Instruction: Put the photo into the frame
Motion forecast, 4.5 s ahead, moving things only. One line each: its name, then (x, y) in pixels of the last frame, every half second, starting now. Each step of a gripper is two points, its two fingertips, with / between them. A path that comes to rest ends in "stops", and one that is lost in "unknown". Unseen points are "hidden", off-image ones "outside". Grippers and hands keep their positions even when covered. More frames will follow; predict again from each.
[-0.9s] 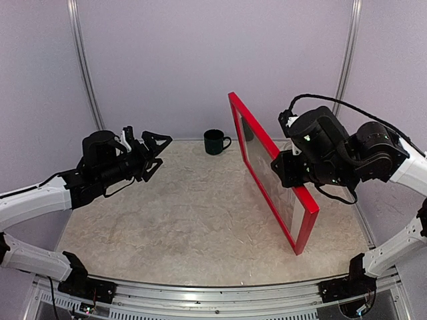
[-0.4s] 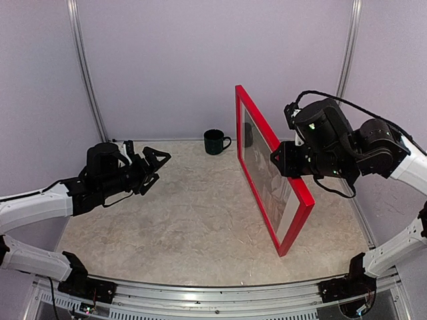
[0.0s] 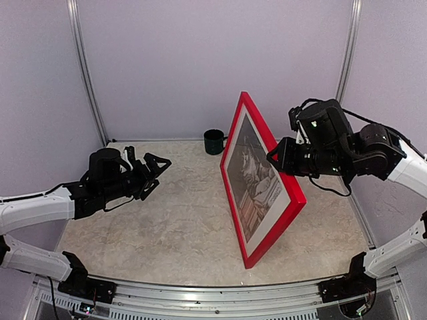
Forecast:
red picture frame with cat photo: (252, 179) (244, 185) (234, 187) (224, 188) (216, 197) (211, 207) (211, 207) (209, 204) stops
robot's left gripper: (158, 181)/(170, 162) (157, 191)/(170, 173) (159, 200)/(171, 183) (163, 209)/(176, 192) (160, 212)/(174, 196) (158, 213)/(172, 197) (156, 218)/(171, 202) (159, 219)/(173, 204) (155, 216)/(171, 202) (110, 164)/(131, 152)
robot's right gripper: (270, 155)/(276, 157) (275, 165)/(280, 168) (270, 174)/(275, 177) (260, 179)/(264, 182) (248, 192)/(253, 195) (249, 218)/(257, 221) (247, 210)/(261, 216) (239, 204)/(254, 209) (239, 197)/(261, 202) (277, 171)/(302, 165)

